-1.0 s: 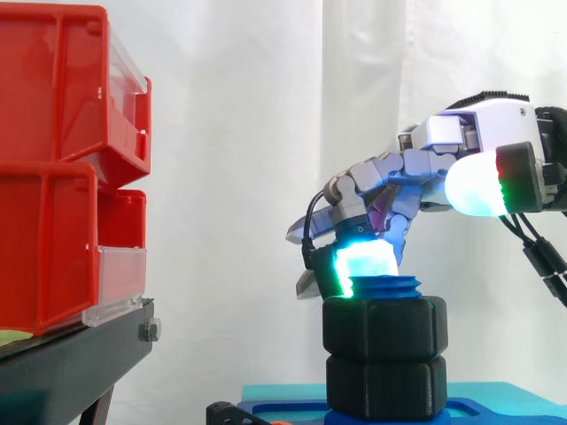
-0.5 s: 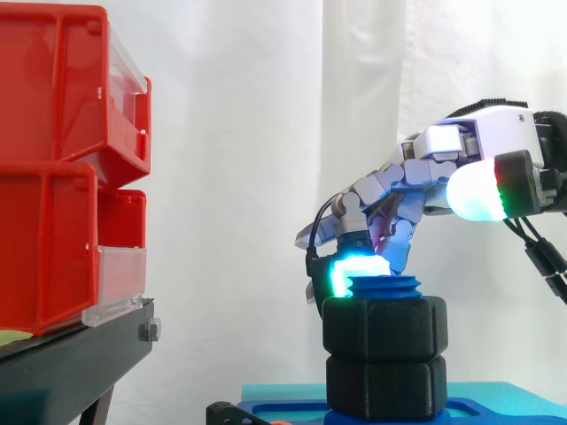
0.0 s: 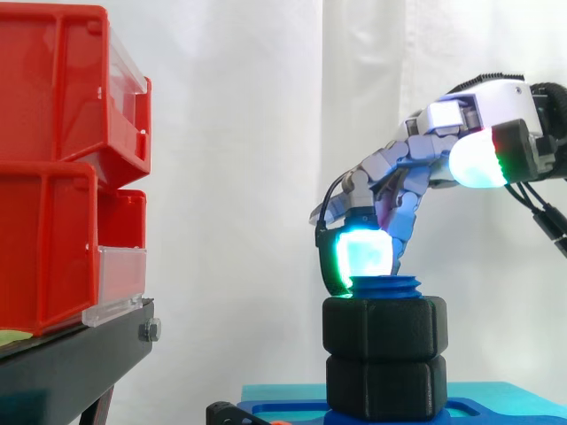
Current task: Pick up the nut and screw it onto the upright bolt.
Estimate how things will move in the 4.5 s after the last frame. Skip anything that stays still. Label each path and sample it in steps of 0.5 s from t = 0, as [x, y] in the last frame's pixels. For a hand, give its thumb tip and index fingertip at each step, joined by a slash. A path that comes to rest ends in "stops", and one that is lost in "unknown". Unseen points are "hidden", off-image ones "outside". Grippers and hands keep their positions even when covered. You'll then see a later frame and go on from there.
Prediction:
five-fingered robot hand with glowing fingertips: [474, 160]/[360, 288] [549, 108]/[423, 211] [565, 0]/[484, 50] [565, 100]/[497, 146] [565, 112]/[507, 158] [565, 106]/[515, 152] [565, 105]/[519, 152] [565, 106]/[522, 153] stops

